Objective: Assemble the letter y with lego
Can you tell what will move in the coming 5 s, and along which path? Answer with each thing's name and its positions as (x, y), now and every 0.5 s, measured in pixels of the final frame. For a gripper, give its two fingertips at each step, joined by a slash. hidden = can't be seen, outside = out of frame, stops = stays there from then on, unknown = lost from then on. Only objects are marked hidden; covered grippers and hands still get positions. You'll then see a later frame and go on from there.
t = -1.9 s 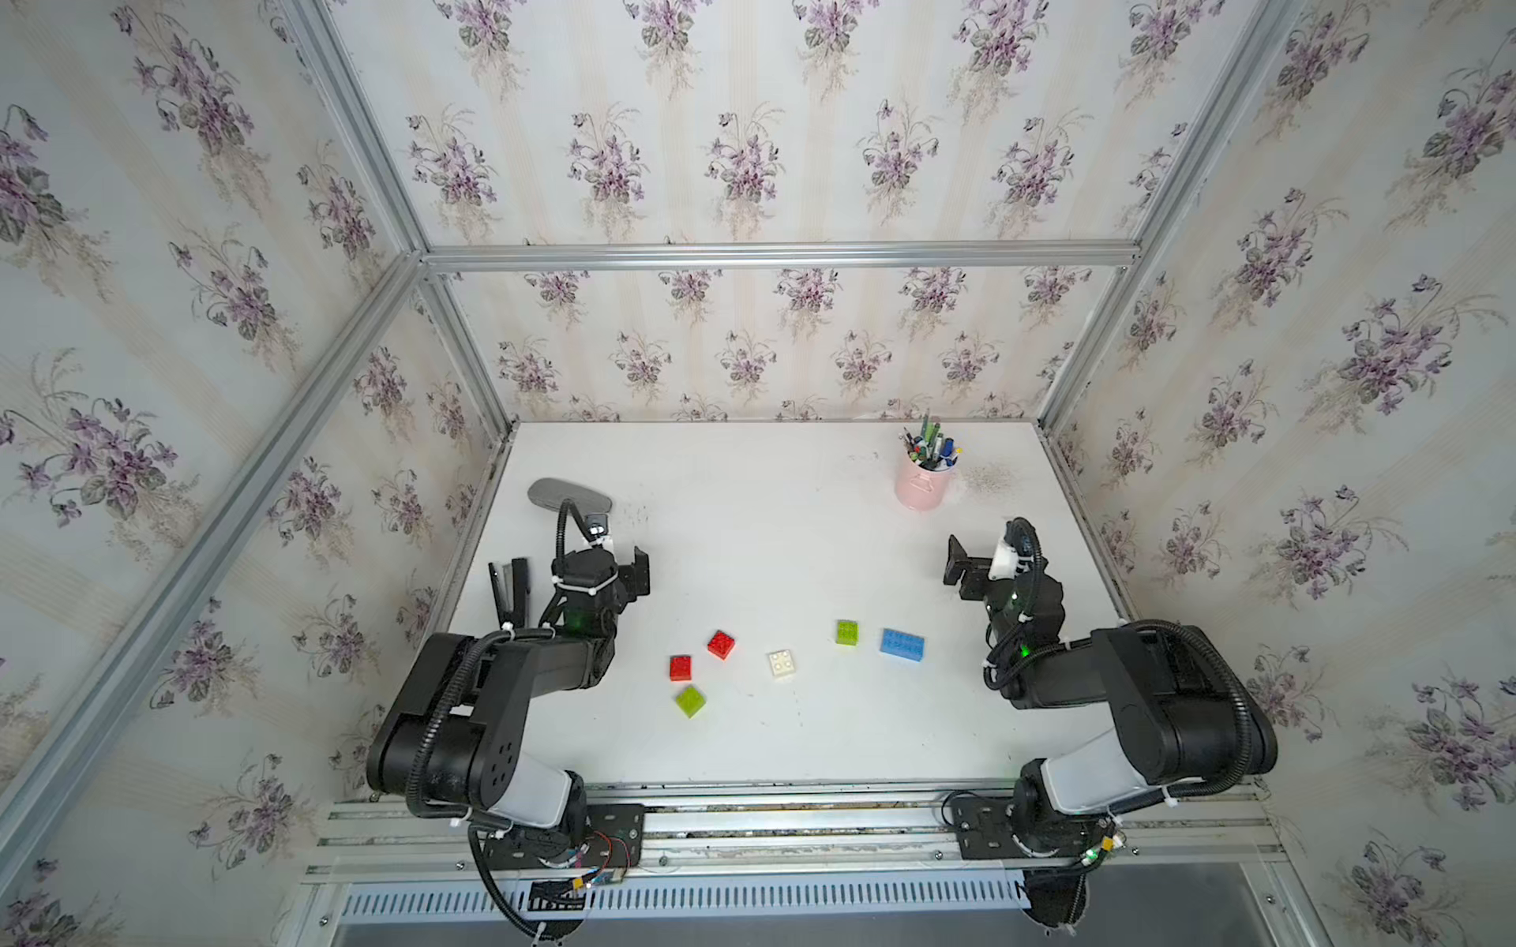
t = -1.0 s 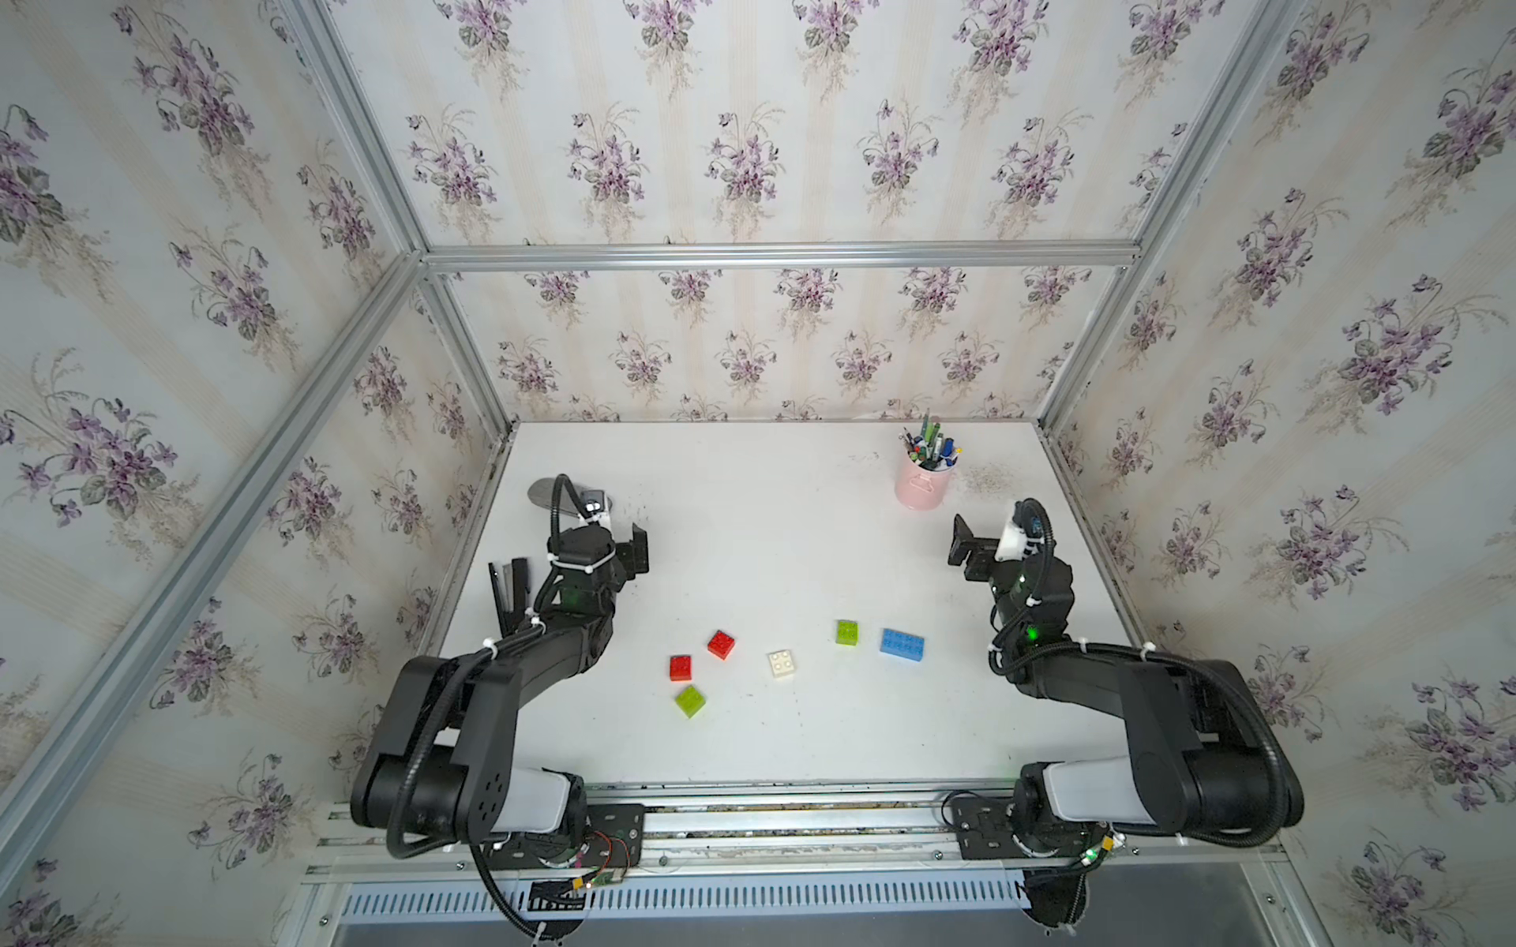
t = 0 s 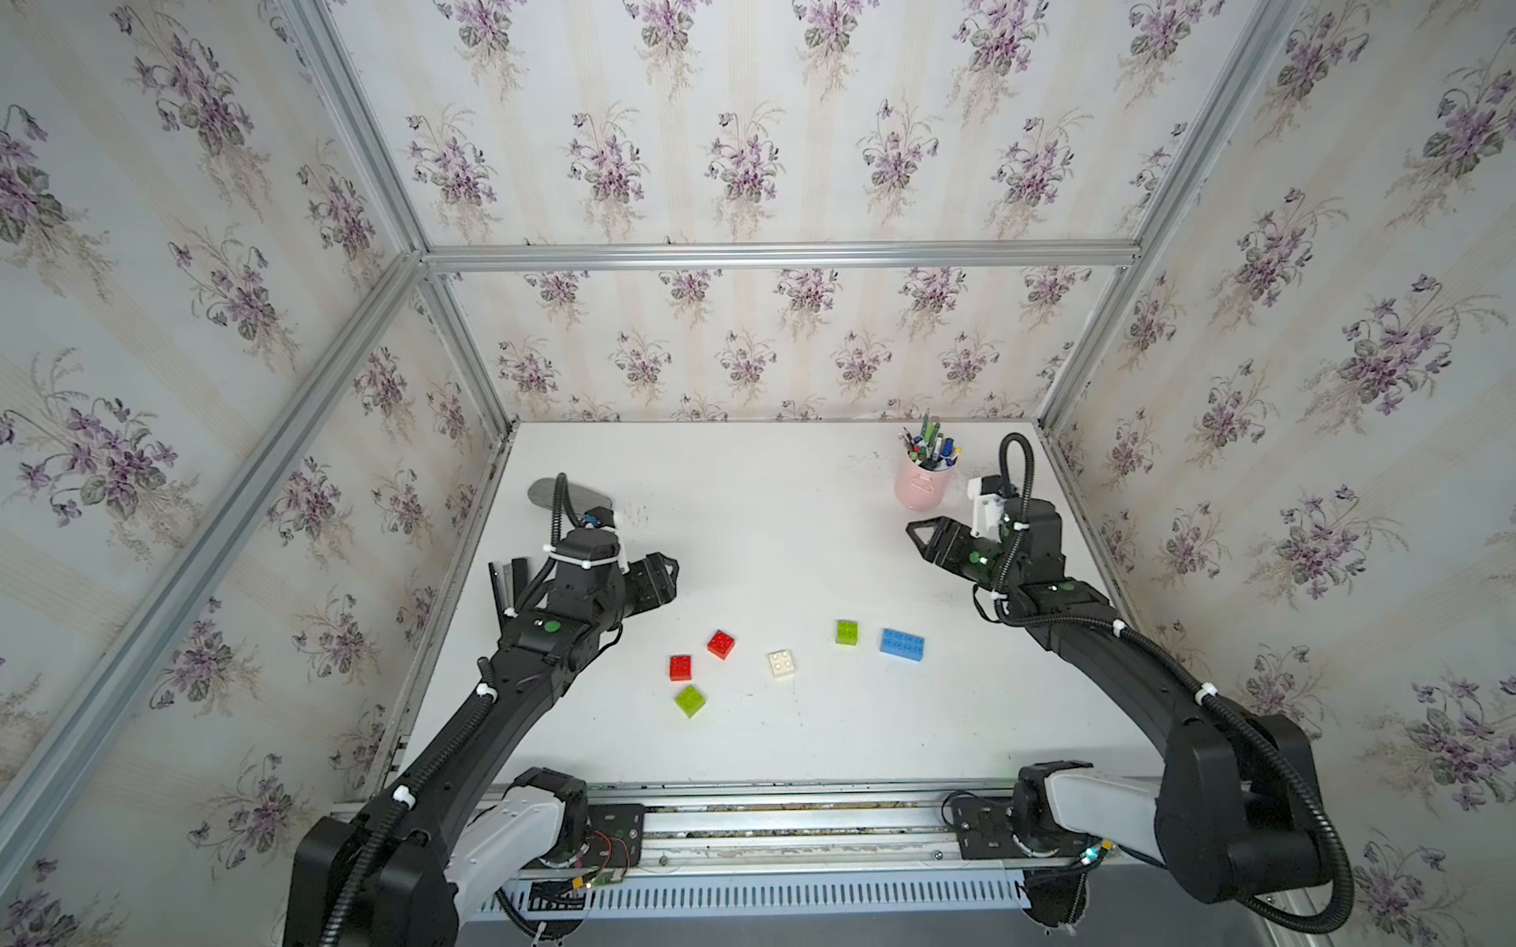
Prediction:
red square lego brick: (720, 644) (720, 644) (722, 646) (732, 643) (742, 640) (758, 621) (767, 608) stops
robot's left gripper: (640, 576)/(676, 564) (694, 619)/(731, 609) (702, 647)/(741, 633) (719, 639)/(752, 627) (736, 640)/(755, 636) (753, 614)/(770, 610) (754, 604)/(785, 597) (764, 607)/(794, 599) (699, 621)/(734, 611) (676, 637)/(712, 626) (672, 647)/(708, 636)
robot's right gripper: (909, 527)/(933, 538) (830, 573)/(859, 574) (831, 581)/(861, 582) (835, 583)/(865, 585) (840, 584)/(871, 588) (840, 585)/(870, 588) (842, 589)/(871, 592) (840, 593)/(868, 595) (793, 631)/(822, 623) (770, 661)/(800, 648) (768, 662)/(796, 650)

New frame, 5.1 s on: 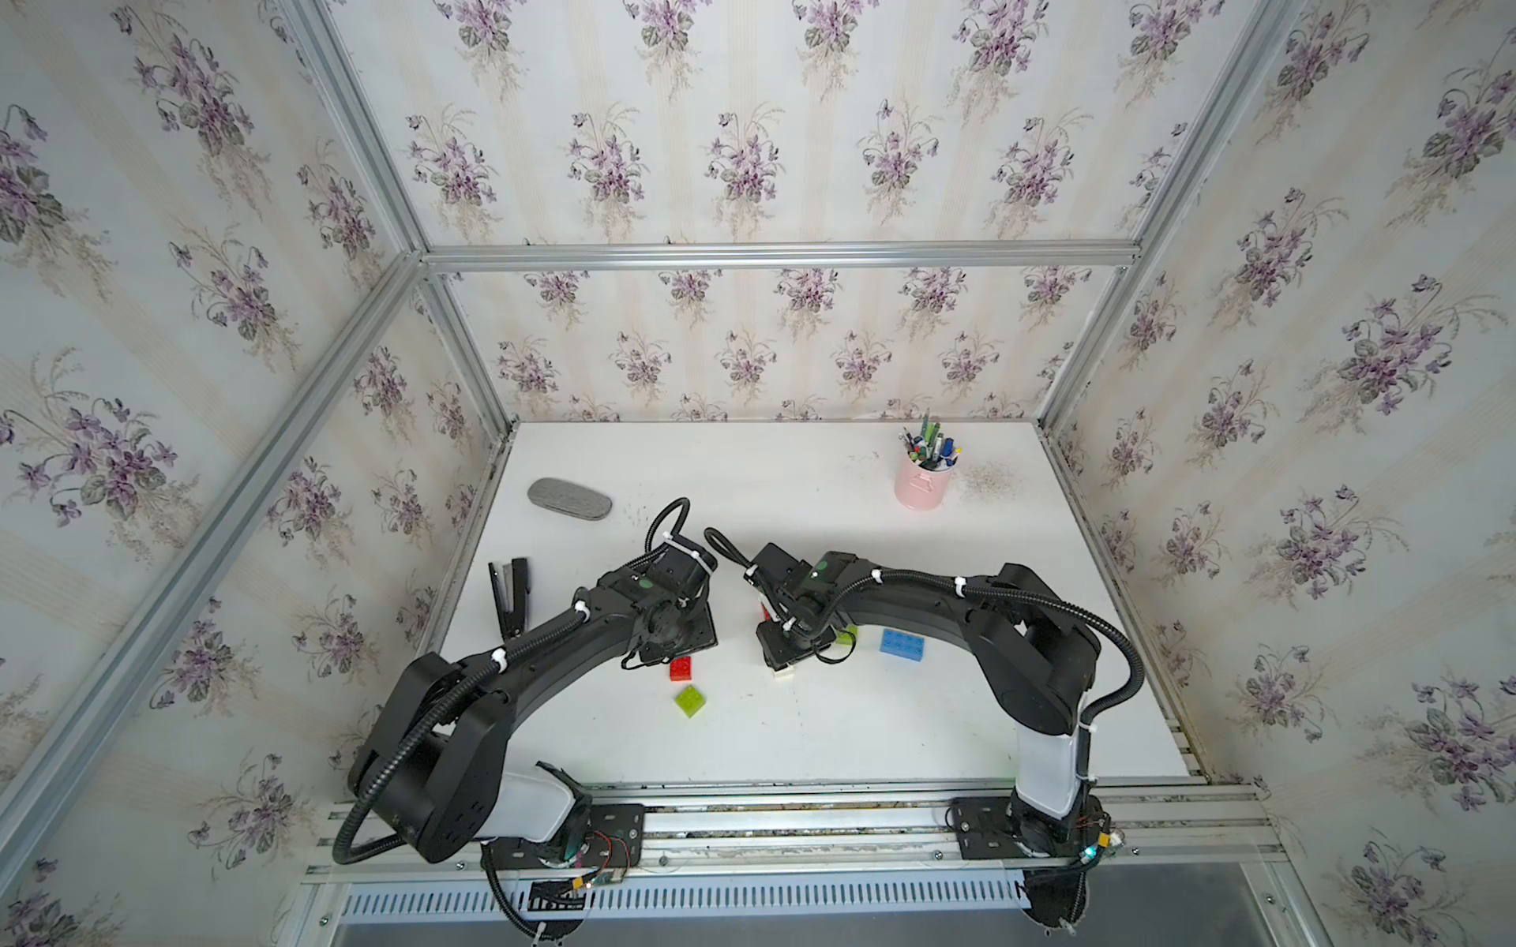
white square lego brick: (782, 663) (784, 646) (786, 629) (789, 610) (787, 592) (784, 592) (782, 594) stops
robot's right gripper: (769, 661)/(794, 651) (775, 654)/(790, 648) (775, 627)/(790, 622) (784, 606)/(799, 602) (776, 592)/(790, 586) (774, 596)/(786, 587) (773, 600)/(786, 591) (767, 602)/(780, 593) (769, 606)/(782, 597) (770, 610)/(782, 600) (761, 598)/(773, 589)

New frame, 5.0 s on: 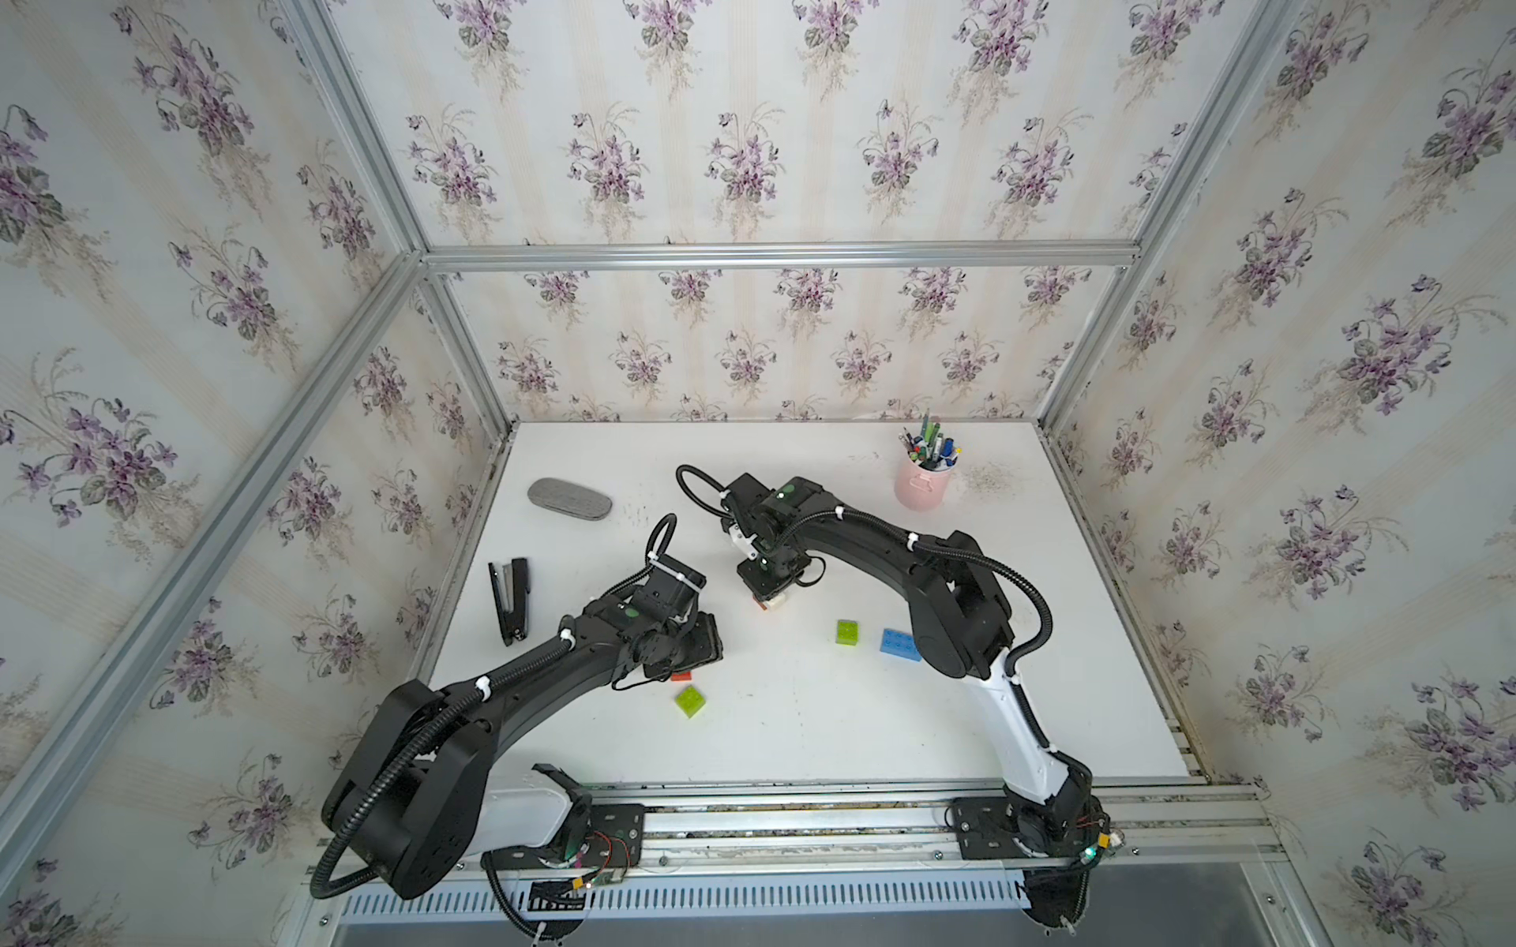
long blue lego brick: (902, 644) (902, 644) (902, 644) (902, 644) (901, 648) (893, 661) (871, 666) (829, 656) hidden (822, 634) (822, 634)
robot's right gripper: (761, 598)/(773, 589) (753, 589)/(777, 572) (808, 581)/(835, 570) (876, 610)/(914, 609) (871, 629)/(909, 629) (866, 650)/(900, 648) (861, 665)/(879, 660) (811, 655)/(828, 646) (803, 664)/(831, 645) (832, 656)/(860, 637) (832, 625)/(864, 616)

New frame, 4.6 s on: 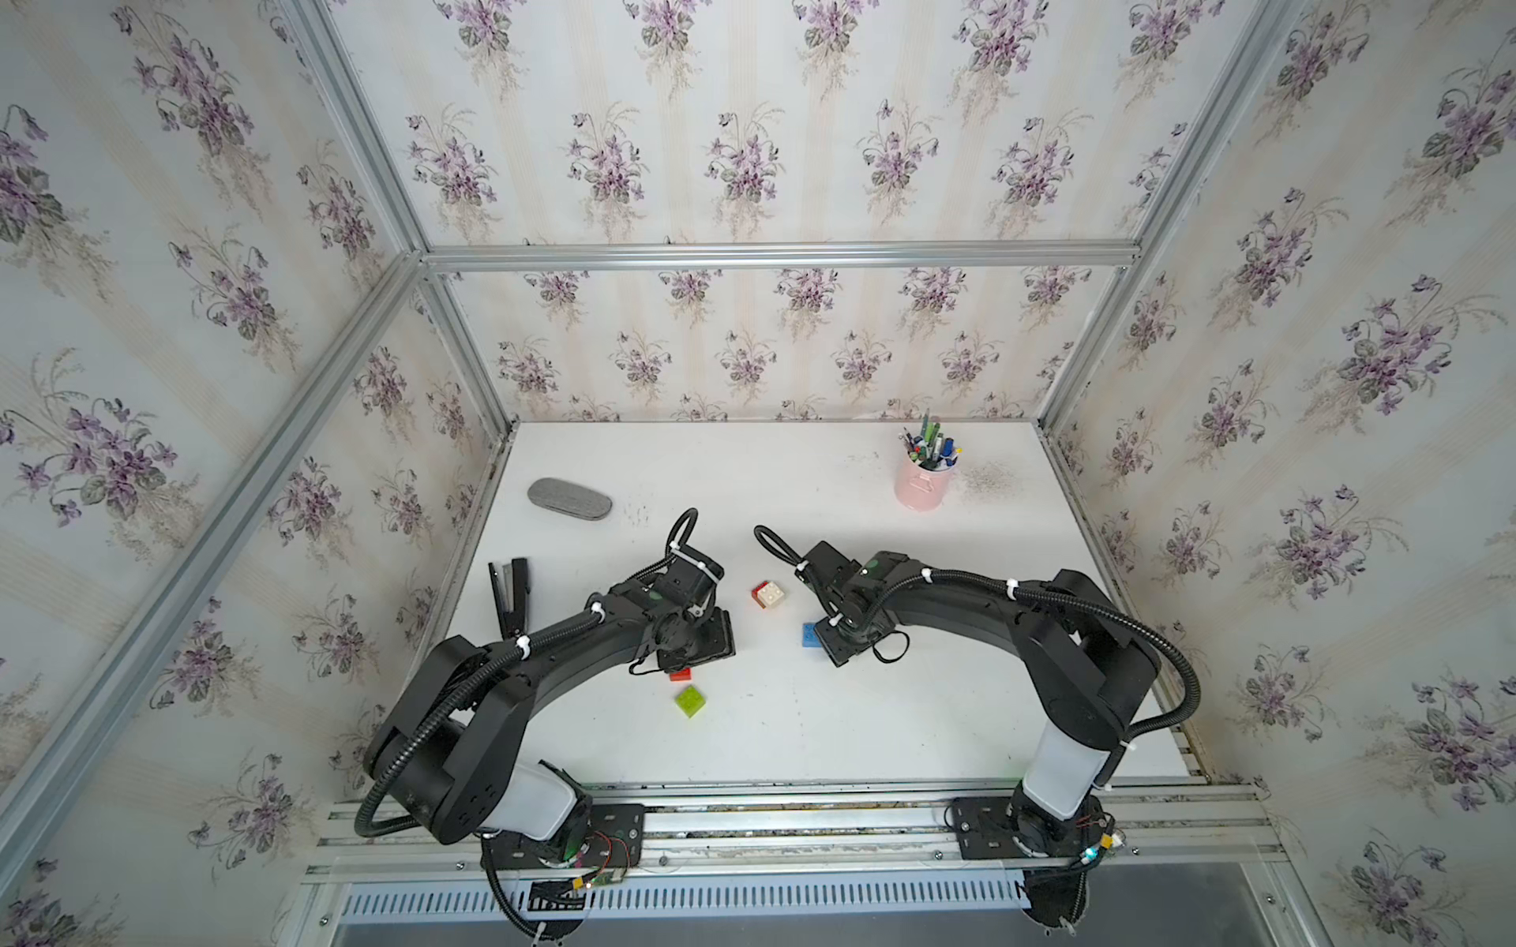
robot's left gripper: (697, 656)/(733, 646) (702, 649)/(738, 639) (705, 647)/(741, 639) (705, 650)/(741, 642) (704, 650)/(741, 642) (703, 653)/(739, 645) (703, 653)/(739, 645) (701, 655)/(737, 646) (701, 650)/(737, 642) (675, 652)/(714, 644) (662, 663)/(697, 658)
robot's right gripper: (833, 651)/(861, 633) (832, 622)/(864, 615) (836, 616)/(859, 615) (845, 617)/(860, 617) (847, 626)/(863, 626) (838, 630)/(853, 631) (831, 630)/(847, 630) (832, 635)/(848, 634) (821, 629)/(850, 627) (823, 601)/(852, 600) (818, 600)/(845, 598)

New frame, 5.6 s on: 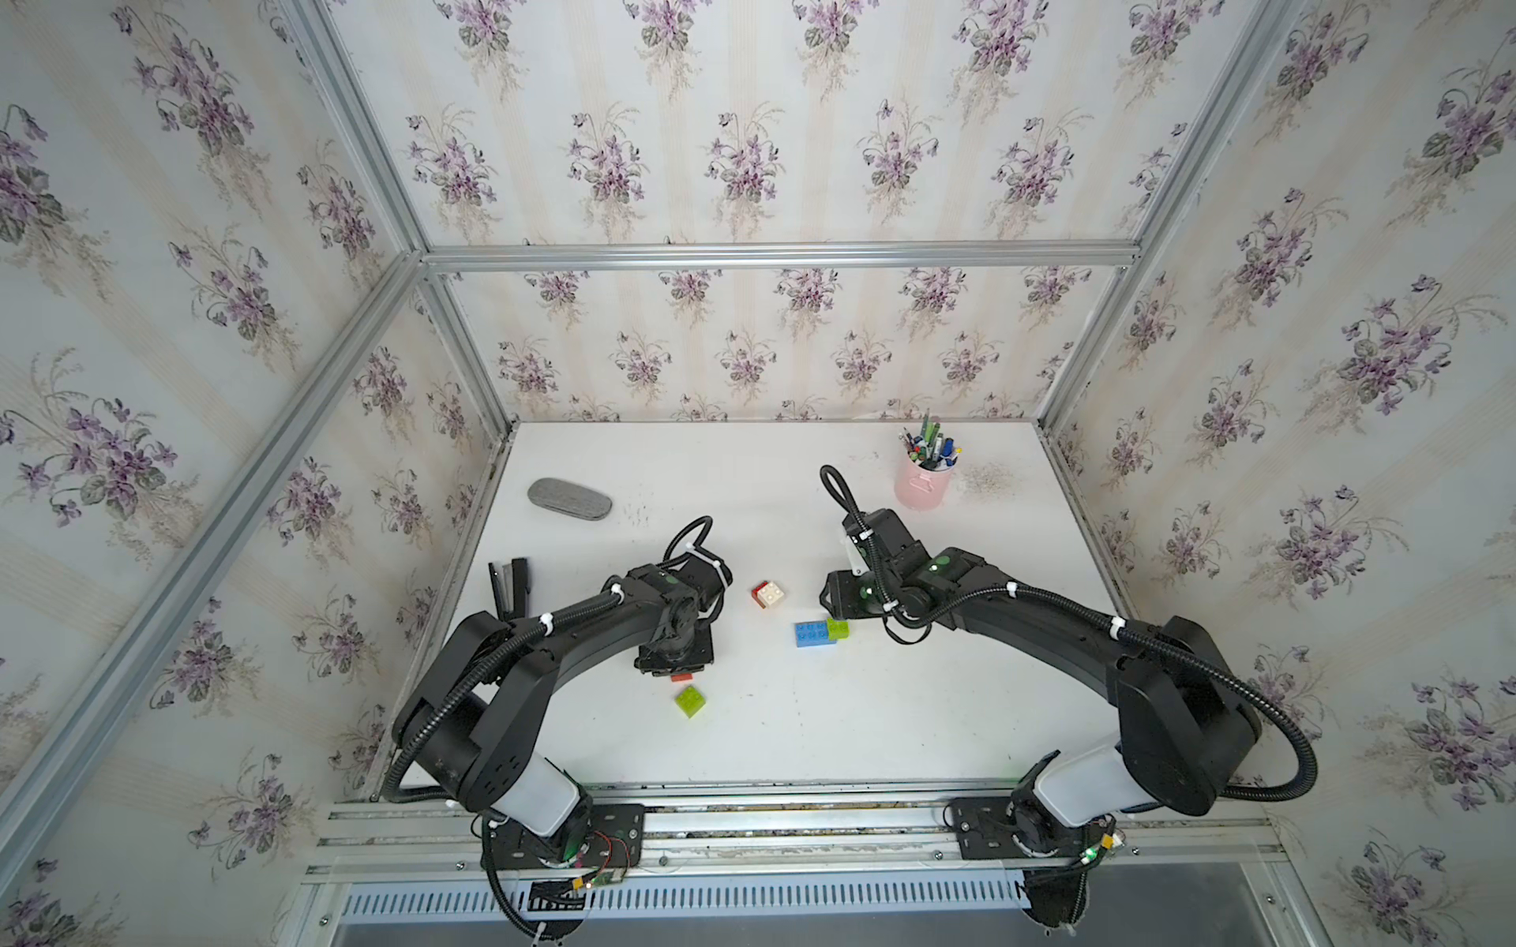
red square lego brick: (680, 668) (728, 634) (780, 618) (793, 628) stops
robot's left gripper: (674, 666)/(690, 664) (723, 633)/(740, 630) (778, 614)/(796, 612) (787, 622)/(805, 620) (784, 628)/(801, 626) (787, 626)/(805, 624) (790, 626)/(808, 624) (791, 627)/(808, 626) (789, 634)/(806, 633) (787, 635)/(804, 634) (791, 622)/(808, 623)
robot's right gripper: (822, 600)/(848, 598) (838, 603)/(863, 603) (849, 604)/(874, 605) (866, 601)/(890, 604) (870, 597)/(894, 600) (873, 595)/(897, 598) (876, 600)/(901, 602) (882, 595)/(907, 598) (890, 592)/(915, 596) stops

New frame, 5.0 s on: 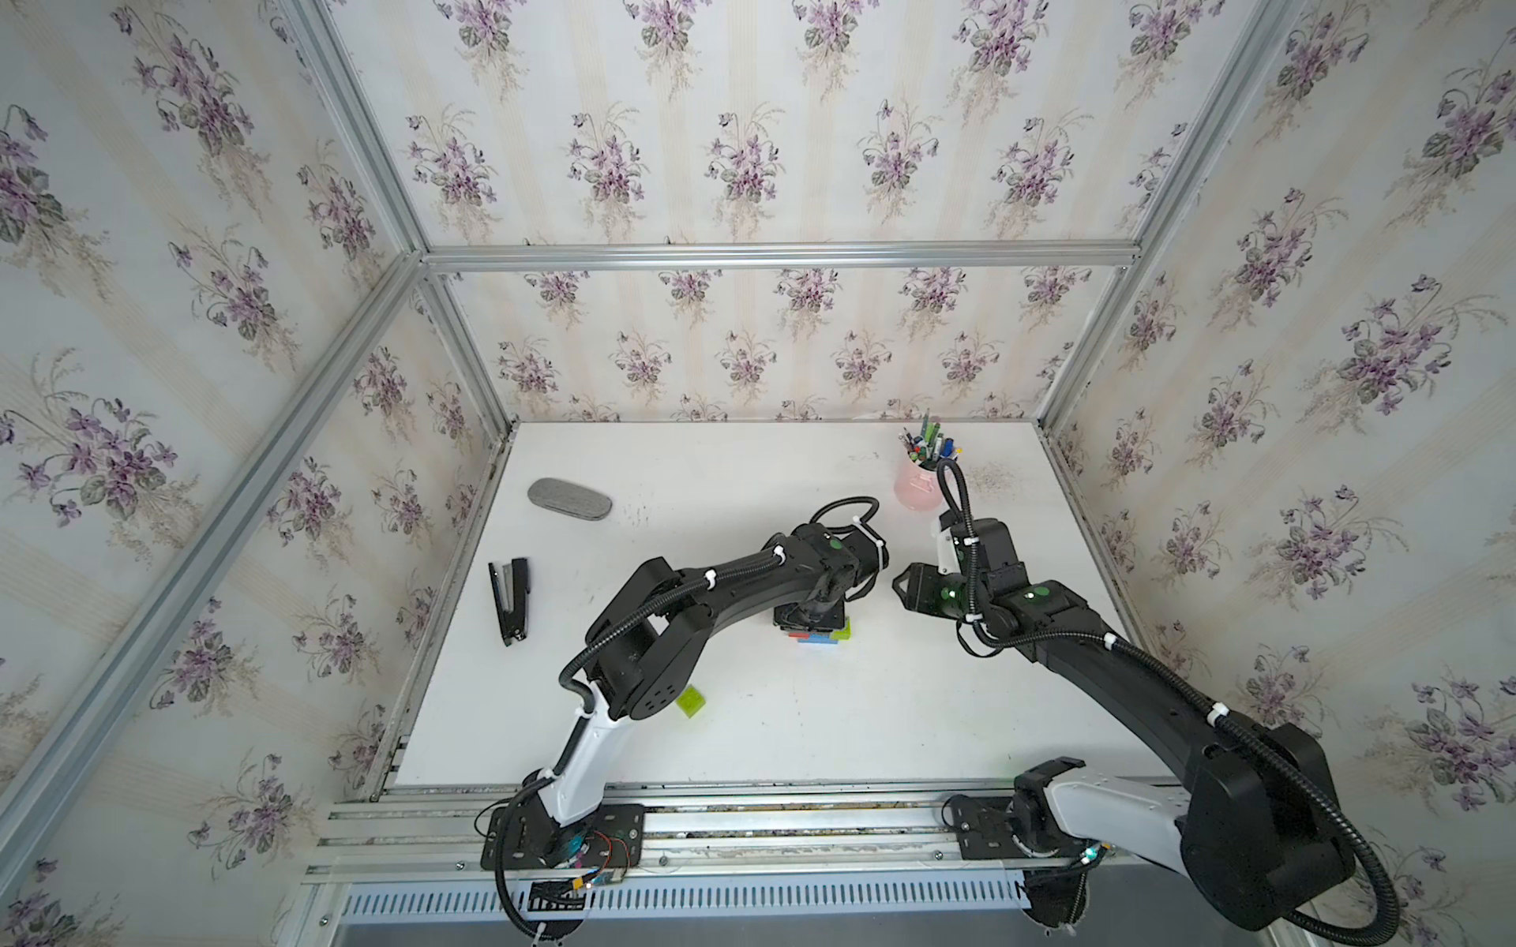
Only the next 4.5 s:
lime green square lego brick: (689, 701) (689, 701) (689, 701) (689, 701) (692, 700) (711, 685) (735, 662) stops
robot's left gripper: (791, 621)/(809, 622) (791, 618)/(815, 620) (787, 609)/(817, 611) (696, 650)/(741, 649) (665, 713)/(709, 699) (697, 696)/(716, 691) (733, 659)/(751, 660) (719, 654)/(751, 662) (704, 638)/(746, 644) (693, 645)/(735, 648)
robot's right gripper: (895, 584)/(921, 589) (895, 578)/(921, 584) (895, 579)/(921, 585) (874, 585)/(899, 588) (868, 585)/(893, 586) (870, 583)/(896, 585) (873, 584)/(898, 586) (860, 586)/(889, 587) (815, 601)/(848, 598) (800, 613)/(830, 612)

